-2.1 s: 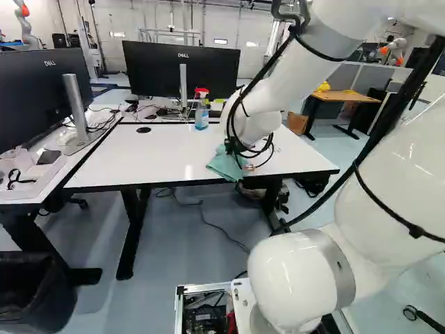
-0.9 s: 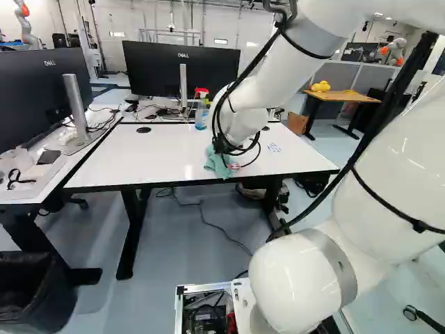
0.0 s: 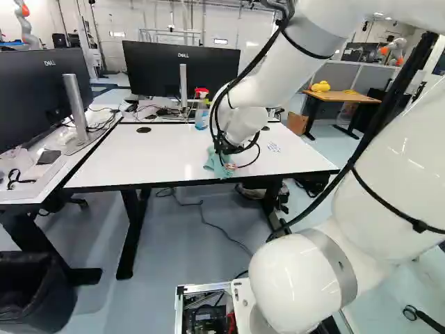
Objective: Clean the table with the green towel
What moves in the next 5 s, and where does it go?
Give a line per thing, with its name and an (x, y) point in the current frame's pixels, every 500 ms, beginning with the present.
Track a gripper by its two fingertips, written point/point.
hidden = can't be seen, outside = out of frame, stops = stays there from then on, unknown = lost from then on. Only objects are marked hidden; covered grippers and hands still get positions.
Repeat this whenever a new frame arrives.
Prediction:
green towel: (219, 161) (218, 159) (221, 156) (227, 153) (229, 152) (230, 152) (231, 152) (232, 155) (232, 158) (227, 154) (227, 151)
robot's right gripper: (218, 153)/(221, 154) (219, 149)/(222, 150) (223, 145)/(226, 146) (230, 143)/(233, 144) (229, 140)/(232, 140) (229, 145)/(232, 145) (232, 147)/(235, 147) (236, 149)/(239, 149) (236, 153)/(239, 153) (228, 150)/(231, 150) (229, 145)/(232, 145)

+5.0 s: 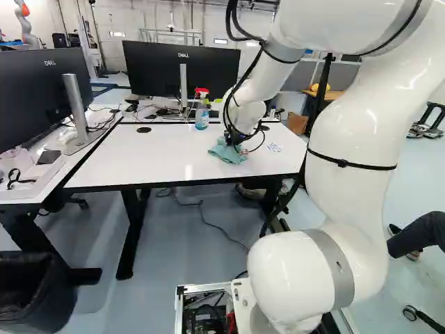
green towel: (227, 151) (234, 152) (234, 156) (235, 160) (230, 161) (225, 161) (222, 162) (221, 162) (229, 159) (237, 156) (245, 153)
robot's right gripper: (229, 145)/(232, 145) (238, 147)/(241, 147) (242, 152)/(245, 152) (240, 155)/(244, 156) (234, 150)/(238, 150) (225, 152)/(228, 152) (218, 156)/(222, 156) (219, 156)/(222, 156) (228, 149)/(232, 149) (238, 146)/(241, 147) (247, 144)/(250, 144)

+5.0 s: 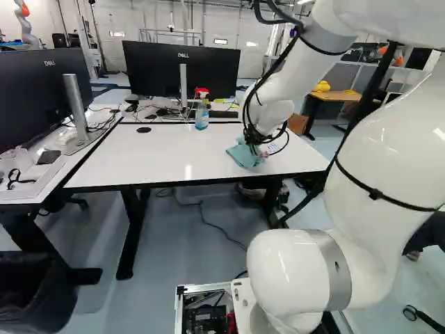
green towel: (245, 153) (253, 150) (262, 149) (268, 149) (269, 151) (268, 152) (267, 153) (266, 154) (263, 150) (264, 147) (269, 147)
robot's right gripper: (247, 144)/(250, 144) (256, 142)/(259, 142) (265, 141)/(268, 141) (273, 140)/(276, 141) (272, 144)/(275, 144) (271, 146)/(274, 146) (271, 147)/(274, 148) (267, 150)/(270, 151) (262, 147)/(264, 148) (266, 143)/(269, 144) (273, 142)/(276, 143)

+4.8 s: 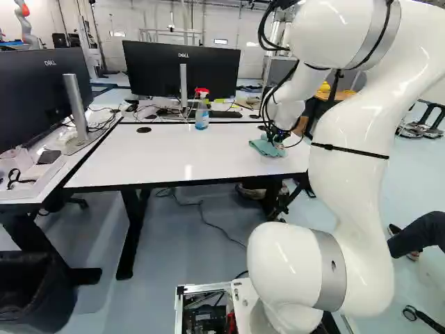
green towel: (267, 145) (273, 148) (273, 152) (268, 154) (262, 150) (262, 146) (264, 145) (268, 148) (272, 150) (271, 154) (266, 153)
robot's right gripper: (270, 142)/(272, 143) (277, 144)/(280, 145) (278, 148)/(281, 149) (272, 150)/(275, 151) (264, 147)/(267, 147) (263, 142)/(266, 143) (268, 140)/(271, 141) (274, 143)/(276, 143) (277, 147)/(280, 148) (278, 151)/(281, 152) (269, 149)/(272, 150)

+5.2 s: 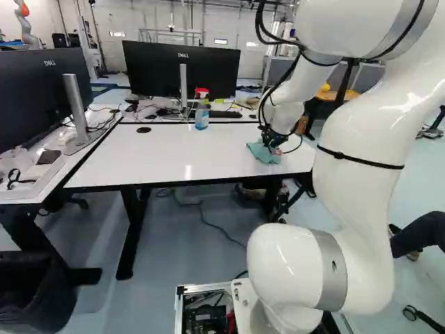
green towel: (264, 152) (262, 151) (257, 151) (254, 154) (254, 154) (254, 154) (257, 152) (261, 150) (266, 149) (272, 148) (273, 149)
robot's right gripper: (266, 147)/(269, 148) (264, 145)/(267, 145) (257, 143)/(260, 143) (253, 146)/(256, 147) (253, 146)/(256, 147) (253, 146)/(256, 147) (255, 146)/(258, 146) (262, 143)/(265, 144) (270, 141)/(273, 142) (277, 141)/(280, 142) (277, 143)/(280, 144)

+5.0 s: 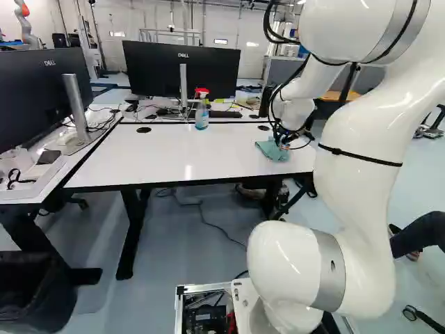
green towel: (273, 149) (273, 150) (273, 150) (273, 153) (269, 153) (264, 149) (263, 145) (266, 147) (268, 150) stops
robot's right gripper: (277, 143)/(280, 144) (276, 145)/(279, 146) (276, 146)/(279, 147) (279, 150)/(282, 151) (272, 149)/(275, 150) (265, 145)/(268, 146) (265, 141)/(268, 142) (274, 142)/(276, 143) (279, 146)/(282, 147) (276, 149)/(279, 150) (274, 147)/(276, 148)

